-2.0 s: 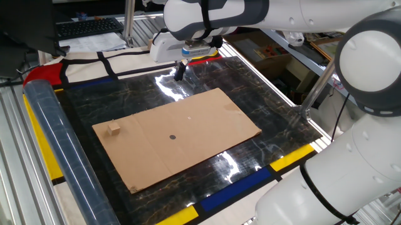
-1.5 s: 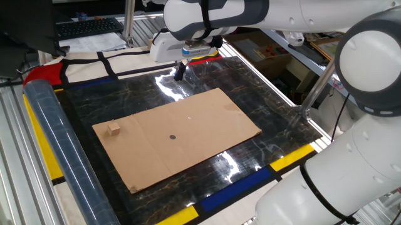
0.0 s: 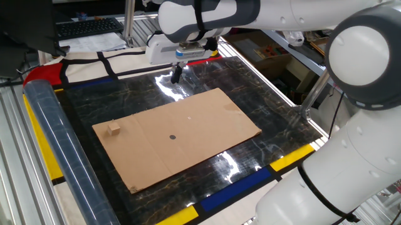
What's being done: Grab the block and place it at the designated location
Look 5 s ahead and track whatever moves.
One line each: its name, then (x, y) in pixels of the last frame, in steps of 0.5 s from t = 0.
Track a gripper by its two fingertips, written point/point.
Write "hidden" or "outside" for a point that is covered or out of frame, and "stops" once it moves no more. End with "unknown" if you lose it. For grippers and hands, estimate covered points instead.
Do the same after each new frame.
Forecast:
robot gripper: (172, 83)/(177, 83) (169, 86)/(173, 86) (165, 89)/(169, 89) (161, 92)/(165, 92) (156, 96)/(160, 95) (152, 100)/(156, 99) (149, 104)/(153, 103) (146, 108)/(150, 106) (146, 108)/(150, 106) (144, 109)/(148, 108) (139, 111)/(145, 109)

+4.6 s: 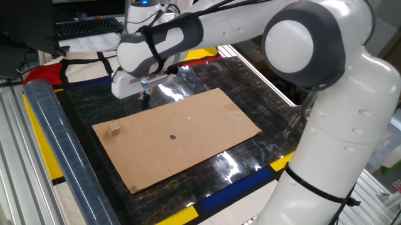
robot gripper: (143, 109)/(147, 108) (138, 112)/(144, 109) (131, 114)/(141, 111) (124, 117)/(137, 113) (117, 120)/(133, 114) (110, 123)/(129, 116) (102, 126)/(126, 117) (99, 127)/(125, 118) (100, 128)/(127, 118) (102, 128)/(129, 118) (103, 132)/(130, 123)

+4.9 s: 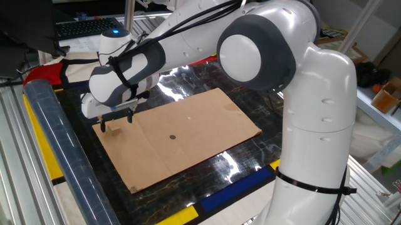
small wooden block: (113, 129) (113, 129) (113, 129) (113, 129) (113, 129) (113, 129) (113, 129) (116, 128) (116, 128) (121, 123) (127, 116)
robot gripper: (103, 132)/(130, 122) (103, 134)/(130, 125) (104, 134)/(129, 125) (105, 134)/(128, 125) (105, 134)/(127, 126) (106, 133)/(126, 126) (107, 133)/(125, 126) (110, 132)/(122, 128) (110, 132)/(122, 128) (115, 126)/(127, 122) (122, 119)/(133, 115)

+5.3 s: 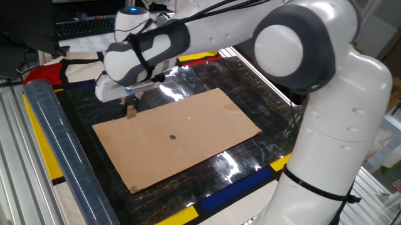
small wooden block: (131, 112) (142, 119) (155, 123) (161, 125) (162, 125) (161, 125) (161, 126) (170, 128) (180, 130) (185, 132) (179, 130)
robot gripper: (125, 114)/(137, 111) (137, 122)/(148, 118) (149, 127)/(160, 122) (155, 128)/(166, 123) (156, 128)/(167, 123) (156, 128)/(166, 123) (156, 128)/(166, 124) (164, 131)/(175, 126) (174, 133)/(184, 129) (180, 134)/(189, 130) (174, 133)/(184, 128)

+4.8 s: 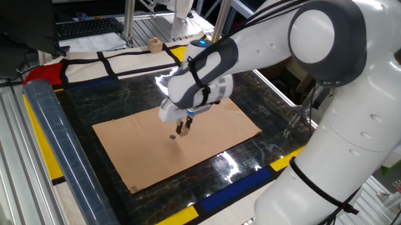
small wooden block: (183, 131) (173, 129) (171, 128) (172, 129) (173, 130) (174, 132) stops
robot gripper: (178, 133)/(187, 129) (168, 131)/(178, 127) (165, 131)/(176, 127) (167, 131)/(177, 127) (168, 133)/(178, 129) (169, 135)/(179, 130) stops

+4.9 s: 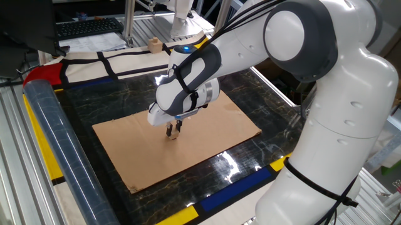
robot gripper: (169, 136)/(179, 131) (169, 136)/(179, 131) (169, 136)/(179, 132) (169, 136)/(179, 132) (169, 137)/(179, 132) (165, 138)/(182, 131) (162, 139)/(184, 130) (166, 133)/(185, 125) (169, 127)/(186, 120) (173, 121)/(186, 116) (177, 115)/(187, 111)

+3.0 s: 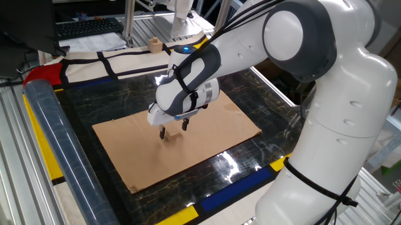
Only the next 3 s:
robot gripper: (162, 139)/(184, 130) (166, 133)/(185, 125) (169, 127)/(186, 120) (173, 121)/(186, 116) (177, 115)/(187, 111) (181, 109)/(188, 106) (185, 103)/(189, 101)

